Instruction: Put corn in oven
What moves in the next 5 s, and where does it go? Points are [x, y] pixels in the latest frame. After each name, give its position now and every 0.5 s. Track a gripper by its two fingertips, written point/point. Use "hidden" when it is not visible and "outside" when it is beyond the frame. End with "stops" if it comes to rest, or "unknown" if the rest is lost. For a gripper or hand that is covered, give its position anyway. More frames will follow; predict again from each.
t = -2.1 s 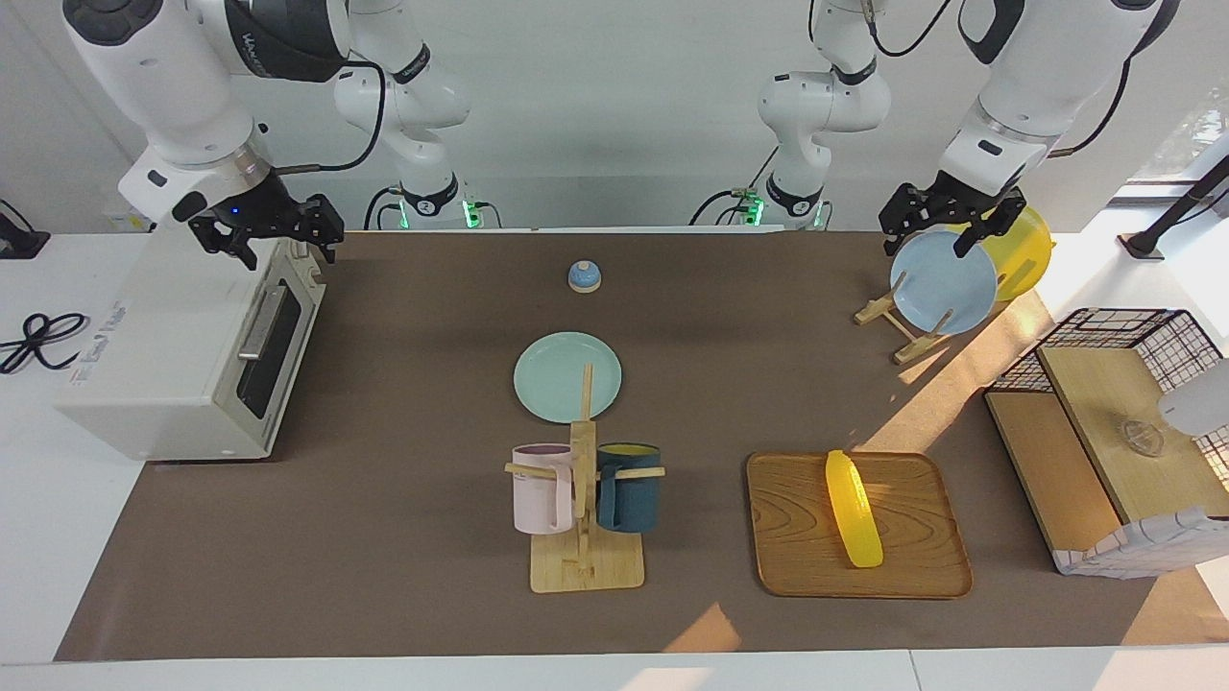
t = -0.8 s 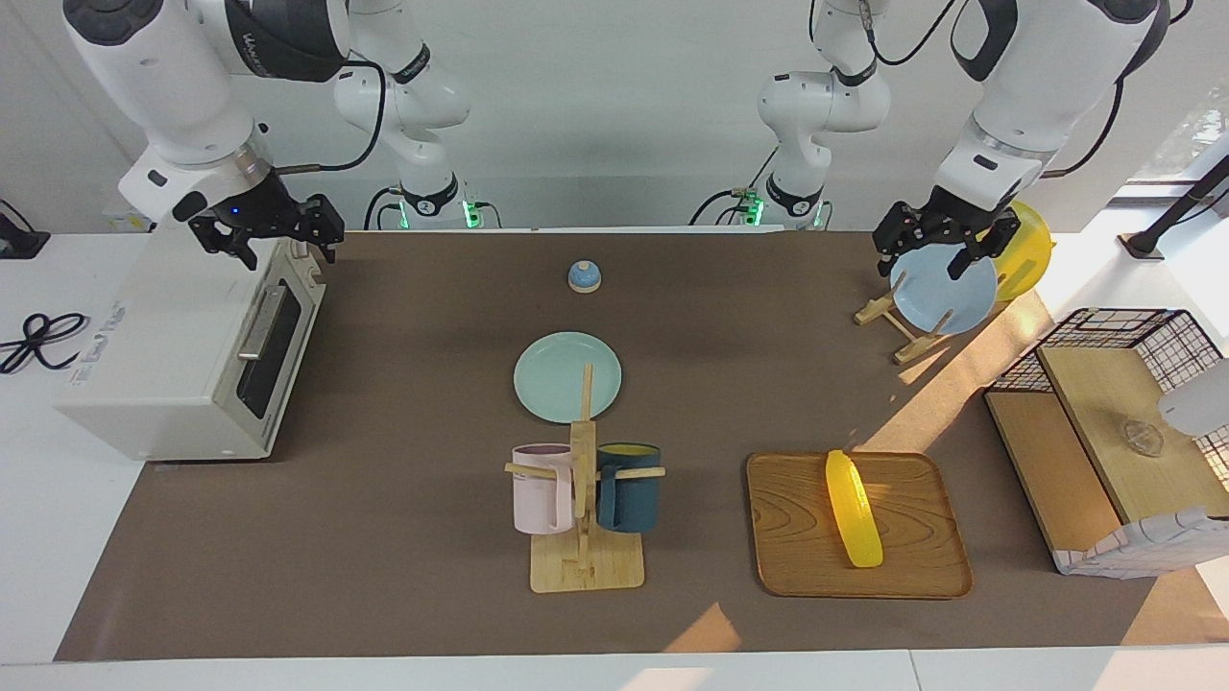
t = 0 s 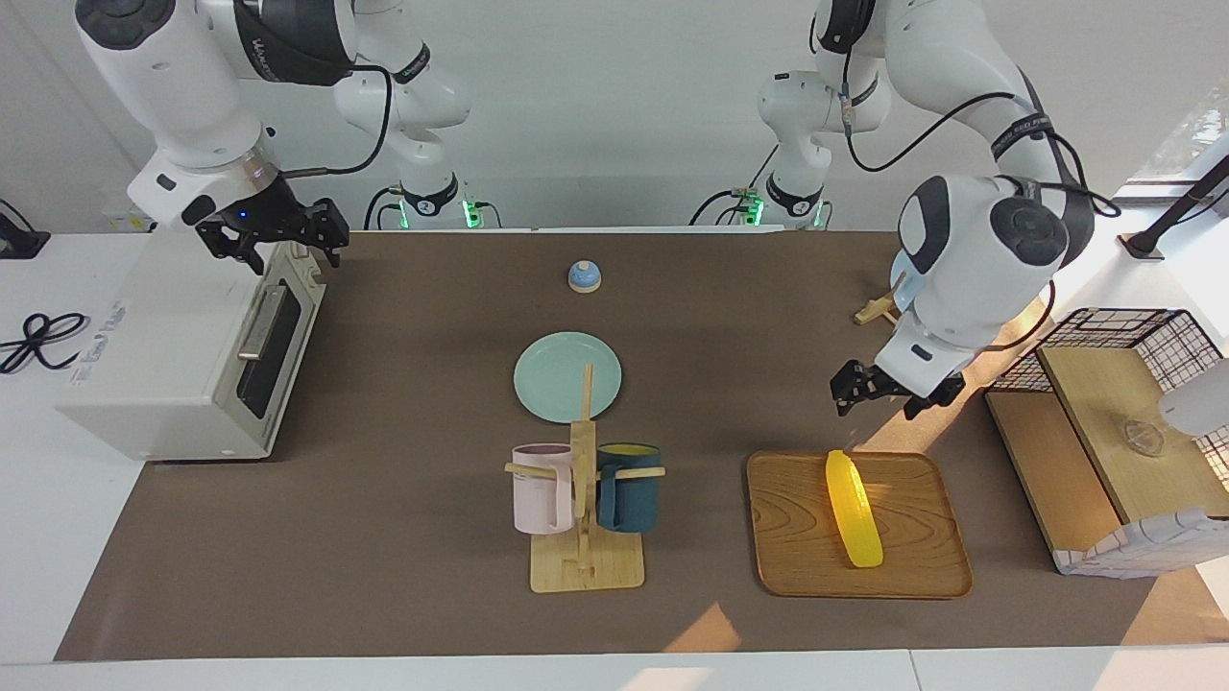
yellow corn cob: [853, 509] [853, 509] [853, 509] [853, 509] [853, 509] [841, 488] [815, 454] [707, 362] [608, 341] [572, 364] [572, 375]
oven door with glass window: [275, 349] [275, 349] [275, 349] [275, 349] [276, 349] [304, 361] [334, 375] stops
robot's left gripper: [846, 414]/[908, 416] [824, 485]/[883, 488] [828, 502]/[886, 504] [832, 509]/[889, 509] [829, 511]/[879, 512] [835, 510]/[868, 511] [800, 452]/[836, 455] [685, 359]/[719, 360] [589, 342]/[620, 343] [551, 373]/[580, 374] [553, 379]/[583, 380]
robot's right gripper: [262, 269]/[332, 262] [283, 300]/[300, 300] [278, 318]/[279, 318] [262, 316]/[263, 316] [266, 317]/[267, 317] [335, 336]/[335, 336] [389, 376]/[390, 376] [394, 382]/[395, 382] [385, 378]/[419, 376] [356, 353]/[412, 351] [354, 356]/[411, 353]

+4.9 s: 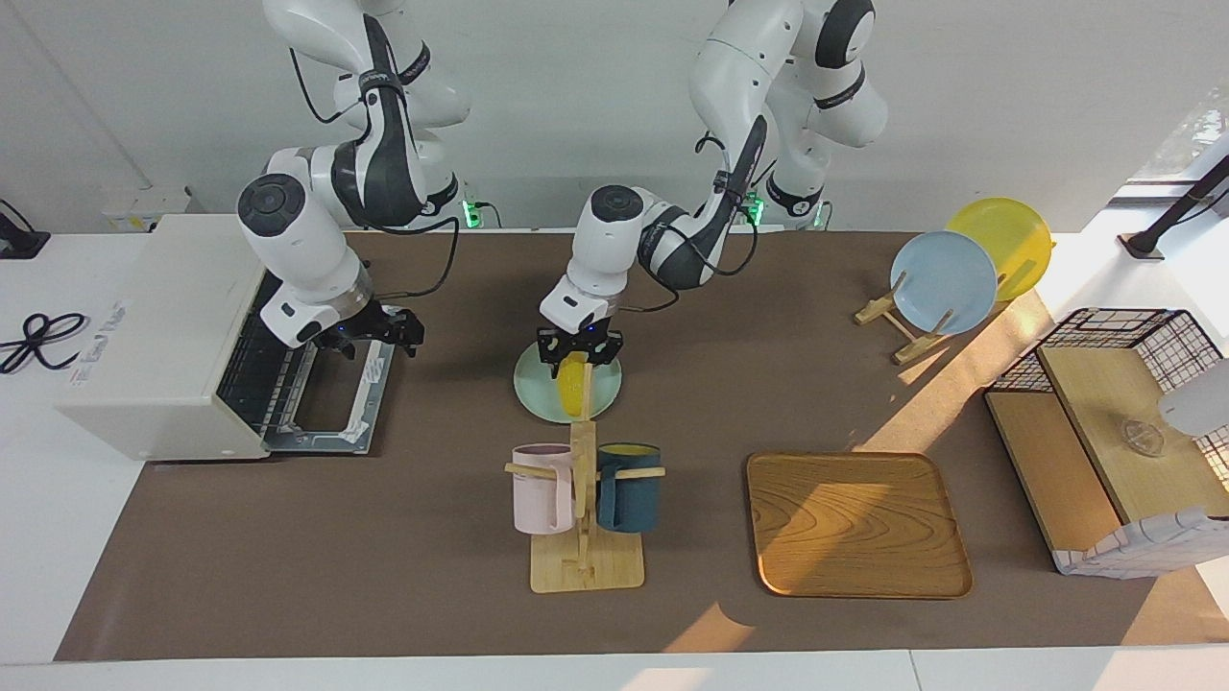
yellow corn cob: [572, 374] [568, 376] [568, 376] [568, 376] [576, 369] [587, 357] [576, 359] [559, 357] [562, 359] [488, 356] [371, 342]
light green plate: [568, 376] [568, 376] [568, 376] [568, 376] [572, 369] [577, 357] [567, 355] [565, 359] [565, 361] [500, 358] [381, 344]
robot's left gripper: [553, 379]/[582, 379] [554, 381]/[604, 381] [647, 360]/[704, 361] [764, 352]/[825, 358] [878, 311]/[944, 323] [895, 293]/[962, 304] [888, 294]/[956, 302] stops
robot's right gripper: [354, 355]/[410, 353] [358, 358]/[414, 355] [421, 359]/[476, 356] [581, 340]/[633, 337] [614, 355]/[641, 354] [621, 358]/[622, 358] [617, 360]/[619, 360] [604, 361]/[628, 361] [612, 361]/[614, 361] [561, 354]/[563, 354] [435, 335]/[436, 335]

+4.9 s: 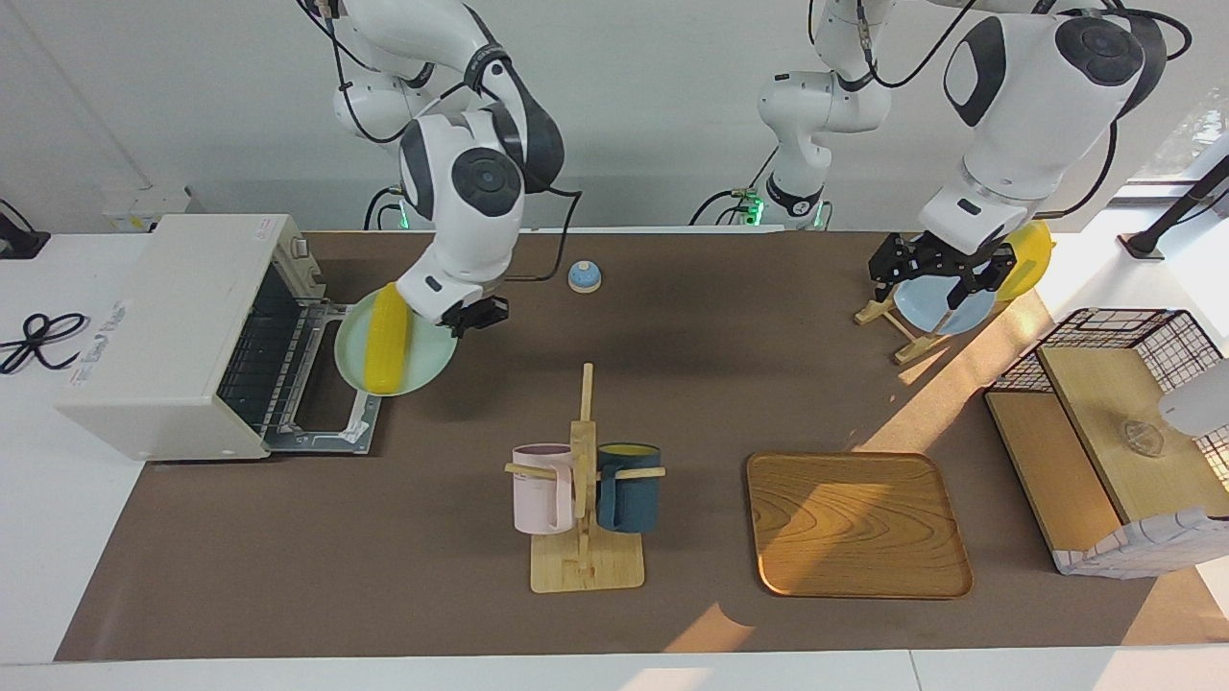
yellow corn cob: [386, 340] [284, 357] [253, 363] [272, 361] [273, 361] [273, 361] [273, 361] [249, 355] [238, 355] hidden hidden
light green plate: [396, 342] [294, 361] [266, 365] [273, 365] [271, 365] [271, 365] [271, 365] [254, 359] [239, 361] stops
oven door with glass window: [336, 376] [336, 376] [336, 376] [336, 376] [336, 376] [336, 376] [336, 376] [312, 362] [278, 349] stops
robot's left gripper: [885, 298]/[952, 303] [872, 297]/[938, 301] [862, 284]/[928, 286] [859, 278]/[922, 279] [867, 272]/[931, 272] [866, 271]/[930, 271] [866, 271]/[930, 271] [861, 273]/[924, 273] [866, 267]/[931, 268] stops
robot's right gripper: [455, 333]/[457, 333] [341, 345]/[342, 345] [319, 349]/[321, 349] [313, 351]/[340, 349] [388, 373]/[392, 373] [392, 374]/[392, 374] [394, 376]/[395, 376] [346, 344]/[347, 344] [285, 312]/[290, 311] [253, 267]/[309, 262] [265, 260]/[334, 253]

